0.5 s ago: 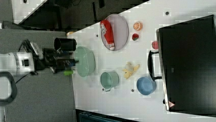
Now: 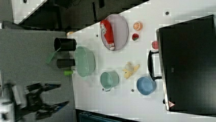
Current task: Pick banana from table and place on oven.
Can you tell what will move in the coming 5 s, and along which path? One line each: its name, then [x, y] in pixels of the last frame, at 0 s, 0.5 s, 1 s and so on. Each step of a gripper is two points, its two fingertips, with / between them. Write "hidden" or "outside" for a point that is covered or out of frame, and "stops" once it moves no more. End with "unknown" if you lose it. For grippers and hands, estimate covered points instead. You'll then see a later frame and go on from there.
plush peeled banana: [130, 70] [130, 70] [130, 70] [130, 70] [129, 69] [128, 67] [123, 66] [111, 64] [91, 61] [94, 60] [150, 63]
black robot gripper: [61, 86]/[69, 102] [79, 79]/[86, 93] [96, 72]/[104, 85] [114, 66]/[121, 77] [119, 68]/[125, 75] [124, 70]/[128, 74] [122, 71]/[125, 74] [110, 70]/[113, 73] [90, 68]/[93, 71] [94, 68]/[98, 71] [149, 71]/[152, 75]

